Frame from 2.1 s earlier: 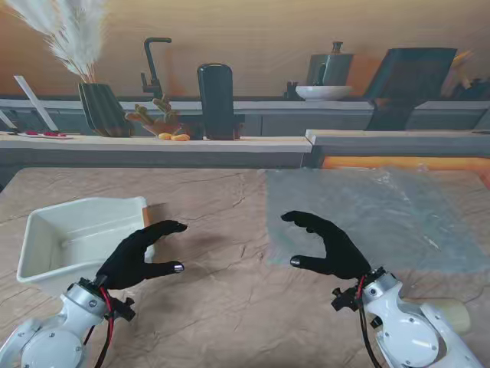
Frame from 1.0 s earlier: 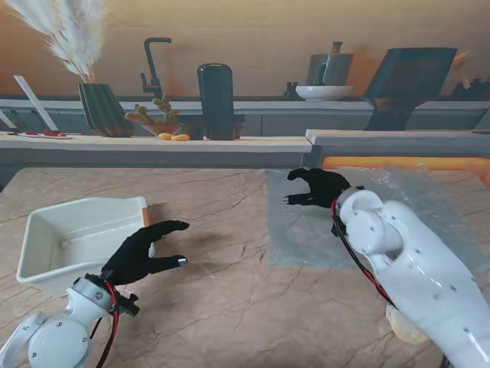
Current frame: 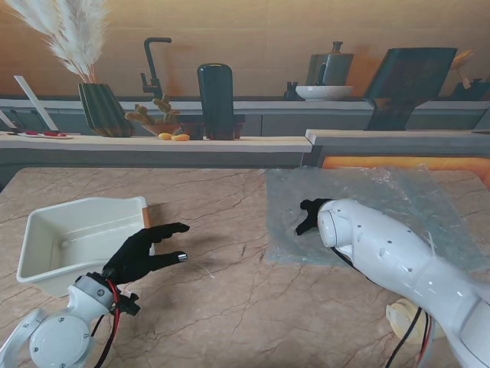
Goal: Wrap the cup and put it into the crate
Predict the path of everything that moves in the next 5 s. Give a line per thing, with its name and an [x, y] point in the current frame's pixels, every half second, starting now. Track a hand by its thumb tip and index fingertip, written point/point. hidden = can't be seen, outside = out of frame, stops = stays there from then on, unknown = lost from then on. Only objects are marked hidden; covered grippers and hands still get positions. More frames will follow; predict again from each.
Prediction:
translucent plastic sheet: [365, 217] [355, 217] [328, 222] [305, 231] [296, 240] [295, 247] [295, 248] [295, 248] [290, 247] [281, 248] [276, 253]
right: [296, 233]/[302, 206] [288, 242]/[290, 209] [275, 260]/[263, 226] [278, 279]/[251, 253] [299, 293]/[262, 279] [302, 293]/[257, 274] [267, 273]/[257, 235] [272, 247]/[276, 213] [275, 255]/[275, 220] [267, 264]/[259, 228] [269, 270]/[250, 233]

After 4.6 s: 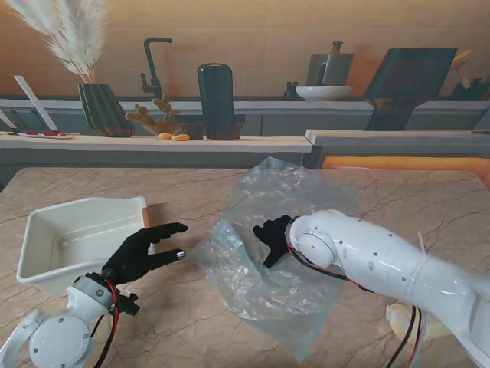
left: [185, 254]/[188, 228] [185, 254]/[188, 228] [186, 254]/[188, 228] [186, 253]/[188, 227] [185, 253]/[188, 227] [185, 253]/[188, 227] [185, 253]/[188, 227] [185, 253]/[188, 227] [189, 254]/[192, 229] [195, 256]/[198, 232] [195, 256]/[197, 232]
right: [265, 266]/[254, 229] [270, 272]/[248, 235] [273, 270]/[243, 235] [273, 263]/[242, 233] [274, 260]/[244, 231] [271, 248]/[244, 214] [268, 236]/[244, 197] [319, 244]/[295, 206] [382, 288]/[354, 244] [440, 338]/[410, 286] [428, 343]/[401, 292]

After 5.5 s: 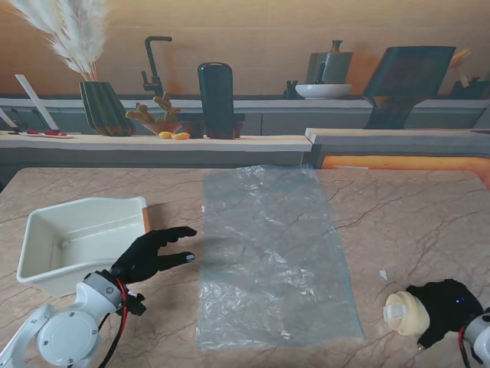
cream cup with lid: [421, 312] [415, 305] [342, 281] [294, 277] [284, 283] [283, 284] [283, 282] [283, 281] stops
left: [194, 257]/[197, 233] [194, 258]/[197, 232] [199, 259]/[202, 233] [213, 263]/[214, 232] [234, 271]/[235, 236] [250, 281]/[253, 245] [244, 295]/[251, 260] [243, 320]/[249, 285] [246, 341]/[251, 303] [246, 334]/[253, 306] [248, 314]/[257, 304]
right: [420, 347]/[407, 289] [407, 337]/[404, 279] [339, 311]/[329, 255] [295, 305]/[281, 254] [284, 309]/[269, 262] [281, 309]/[267, 264] [278, 307]/[266, 261] [276, 305]/[266, 259] stops

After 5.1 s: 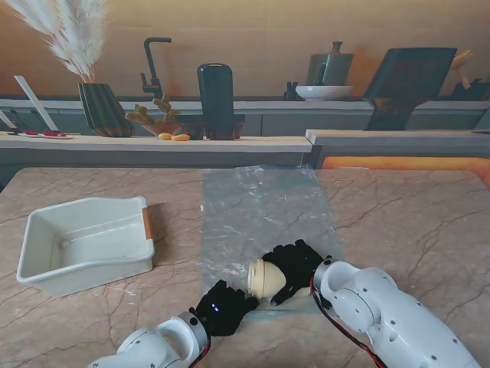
translucent plastic sheet: [269, 247] [268, 247] [268, 245] [269, 242] [269, 239] [269, 238] [269, 236] stops
left: [249, 310]/[257, 304] [251, 310]/[260, 305] [256, 306]/[264, 302] [259, 298]/[266, 294] [259, 291]/[266, 286] [259, 281]/[265, 276] [258, 268]/[265, 262] [257, 261]/[263, 253] [256, 256]/[262, 248] [256, 252]/[261, 244] [255, 249]/[260, 241]
right: [273, 304]/[263, 258] [274, 302]/[265, 257] [274, 299]/[263, 256] [274, 294]/[261, 251] [278, 281]/[267, 243] [285, 267]/[278, 243] [291, 254]/[286, 245] [290, 258]/[283, 244] [288, 284]/[276, 255] [285, 300]/[272, 263] [283, 302]/[270, 265]

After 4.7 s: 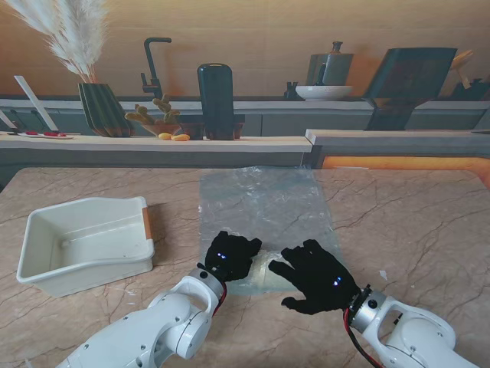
translucent plastic sheet: [269, 233] [269, 233] [263, 230] [258, 228] [258, 226] [258, 225] [258, 224] [257, 223] [254, 227] [251, 239] [253, 241]
cream cup with lid: [281, 272] [281, 269] [281, 264] [280, 259] [280, 257] [279, 256] [279, 254] [280, 250] [284, 252] [287, 262] [286, 264]
left: [255, 251]/[260, 243] [254, 248]/[260, 239] [255, 246]/[252, 229] [255, 243]/[245, 220] [262, 260]/[261, 230] [262, 278]/[268, 246] [268, 273]/[276, 241] [270, 263]/[275, 234] [274, 261]/[277, 234] [279, 265]/[276, 245] [279, 265]/[273, 246]
right: [283, 303]/[269, 266] [283, 301]/[270, 265] [281, 289]/[269, 252] [279, 278]/[267, 240] [277, 276]/[267, 238] [276, 274]/[267, 236] [277, 270]/[268, 236] [282, 265]/[273, 233] [290, 267]/[281, 230] [292, 276]/[279, 235] [292, 292]/[279, 248]

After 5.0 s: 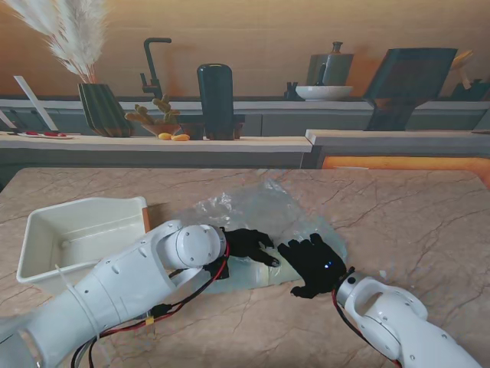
translucent plastic sheet: [253, 241] [252, 237] [249, 233] [249, 232] [250, 234] [249, 237] [245, 240] [241, 242] [235, 243] [240, 245] [256, 255]
cream cup with lid: [286, 264] [280, 258] [278, 254] [278, 252] [280, 254] [280, 254] [277, 250] [271, 247] [266, 245] [269, 252] [280, 272]
left: [279, 265]/[273, 246] [270, 241]/[266, 230] [264, 259]/[267, 232] [262, 266]/[271, 235] [265, 265]/[274, 238] [269, 263]/[272, 238] [268, 260]/[266, 235] [263, 255]/[257, 233] [253, 251]/[245, 231] [243, 253]/[240, 228] [254, 286]/[265, 253]
right: [292, 292]/[279, 248] [286, 274]/[273, 240] [286, 272]/[274, 234] [287, 271]/[276, 233] [291, 270]/[283, 235] [292, 265]/[285, 233] [289, 272]/[278, 233] [284, 276]/[268, 237] [273, 264]/[254, 231] [274, 270]/[254, 235] [284, 291]/[267, 251]

